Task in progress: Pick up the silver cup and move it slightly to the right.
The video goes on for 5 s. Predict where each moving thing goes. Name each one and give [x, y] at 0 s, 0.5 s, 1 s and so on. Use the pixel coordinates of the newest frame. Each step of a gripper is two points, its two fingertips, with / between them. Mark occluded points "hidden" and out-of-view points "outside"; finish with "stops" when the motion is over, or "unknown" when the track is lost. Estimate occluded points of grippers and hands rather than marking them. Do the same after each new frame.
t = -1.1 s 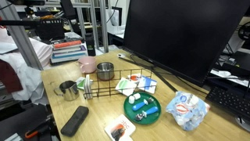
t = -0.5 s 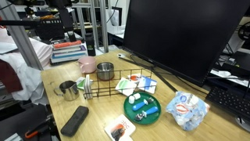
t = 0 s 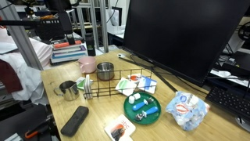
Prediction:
silver cup with handle: [69, 90] [69, 90] [69, 90] [69, 90] [69, 90] [69, 90] [69, 90] [69, 91] [71, 91] [70, 86] [69, 78]
gripper: [74, 44]/[72, 41] [71, 58]/[71, 53] [64, 78]/[66, 69] [63, 79]/[66, 70] [61, 88]/[65, 78] [66, 93]/[69, 82] [66, 98]/[69, 87] [68, 100]/[71, 91] [71, 97]/[72, 93] [71, 91]/[71, 90] [69, 81]/[69, 81]

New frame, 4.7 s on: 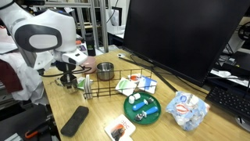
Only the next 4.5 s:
silver cup with handle: [69, 83] [69, 76] [77, 79] [87, 85] [94, 89] [101, 94] [105, 104] [105, 107] stops
gripper: [70, 88]/[70, 87] [70, 79]/[70, 79] [78, 76]/[78, 75] [84, 89]/[85, 88] [93, 97]/[94, 97] [96, 97]/[97, 97] [97, 106]/[98, 105] [99, 110]/[100, 109] [98, 109]/[104, 104] [97, 107]/[110, 95]

